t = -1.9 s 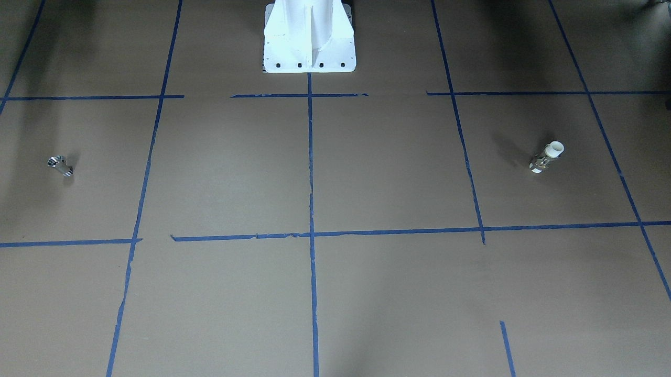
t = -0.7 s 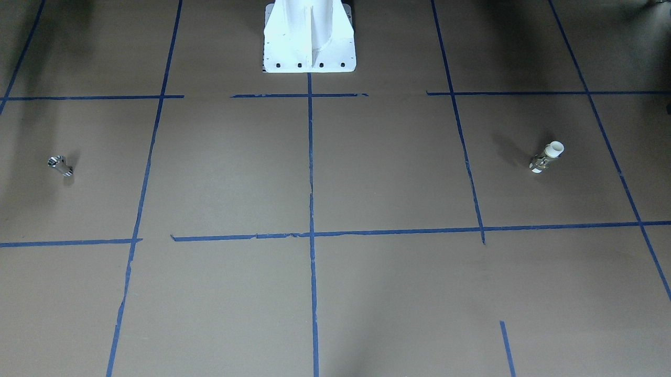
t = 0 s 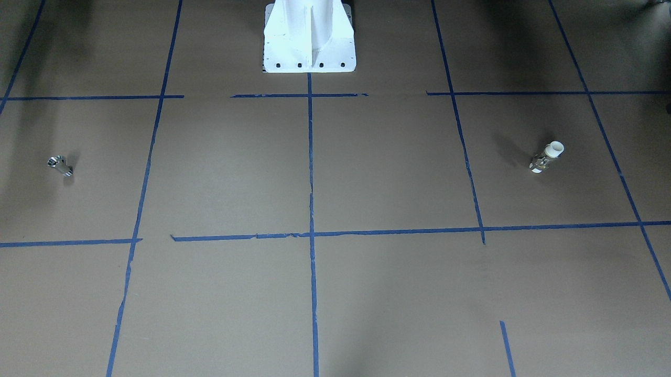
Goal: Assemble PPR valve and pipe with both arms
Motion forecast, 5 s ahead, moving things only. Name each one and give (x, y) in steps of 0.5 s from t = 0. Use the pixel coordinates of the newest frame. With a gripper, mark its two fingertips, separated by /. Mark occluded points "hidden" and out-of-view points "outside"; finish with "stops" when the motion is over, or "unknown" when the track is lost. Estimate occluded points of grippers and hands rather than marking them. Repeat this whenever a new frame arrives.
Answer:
white and brass PPR valve: (546, 157) (546, 157) (546, 157) (546, 157) (546, 157) (544, 158) (542, 158) (530, 160) (436, 150) (329, 138) (314, 148)
robot's left gripper: outside/(667, 114) (653, 135)/(616, 131) (580, 145)/(546, 146) (567, 149)/(533, 151) (566, 150)/(534, 153) (558, 151)/(541, 153) (555, 152)/(541, 153) (522, 155)/(508, 155) (409, 136)/(394, 136) (331, 132)/(316, 132) (319, 141)/(305, 141)

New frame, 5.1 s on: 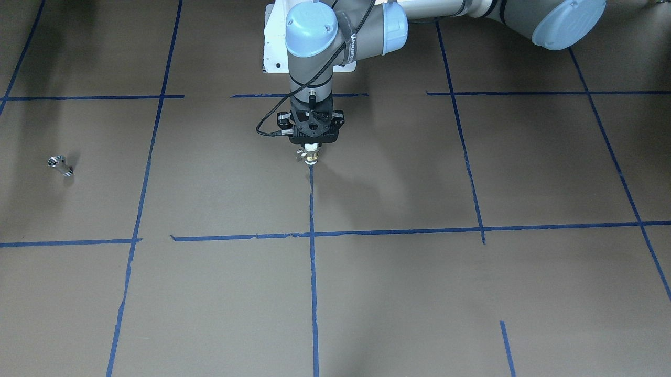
robot's left gripper: (318, 143)/(304, 144) (316, 147)/(301, 148) (316, 150)/(302, 150) (318, 152)/(303, 152) (324, 150)/(296, 150) (326, 142)/(288, 141) (349, 135)/(310, 135) (363, 134)/(325, 135) (365, 133)/(326, 134) stops
robot's right gripper: outside outside outside outside outside outside (40, 132)/(2, 139) (75, 151)/(39, 155) (86, 155)/(51, 159) (84, 159)/(58, 161) (81, 160)/(70, 161)

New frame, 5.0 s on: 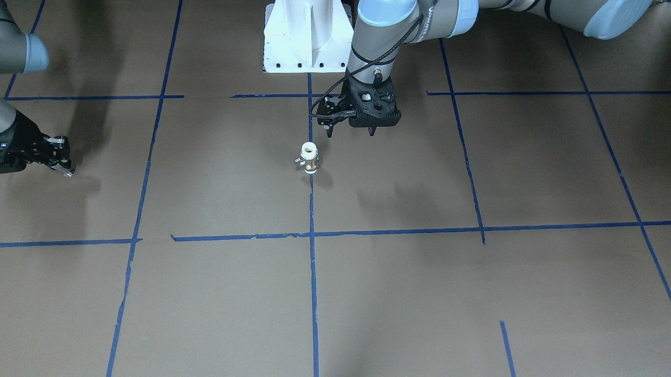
small chrome pipe fitting: (62, 167) (119, 155) (184, 144) (269, 134) (306, 134) (308, 139) stops
robot's left gripper: (368, 134)/(330, 135) (371, 135)/(333, 135) (393, 125)/(355, 125) (415, 121)/(378, 119) stops
robot's right gripper: (80, 160)/(70, 161) (111, 148)/(101, 150) (210, 136)/(200, 137) (302, 124)/(291, 123) (318, 131)/(307, 130) (317, 136)/(306, 134) (316, 137)/(306, 135) (316, 137)/(305, 135) (316, 140)/(305, 138) (317, 142)/(304, 139) (324, 143)/(299, 138)

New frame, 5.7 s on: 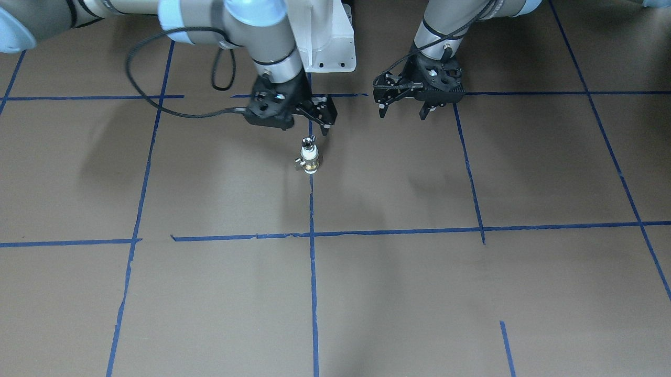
robot's left gripper: (422, 120)/(385, 118) (467, 135)/(428, 131) (559, 143)/(518, 134) (661, 135)/(616, 124) outside/(664, 103) outside outside outside/(668, 102) outside/(667, 105) outside/(668, 108) outside/(670, 114)
robot's right gripper: (317, 126)/(280, 122) (241, 116)/(204, 114) (132, 131)/(91, 132) outside outside outside outside outside outside outside outside

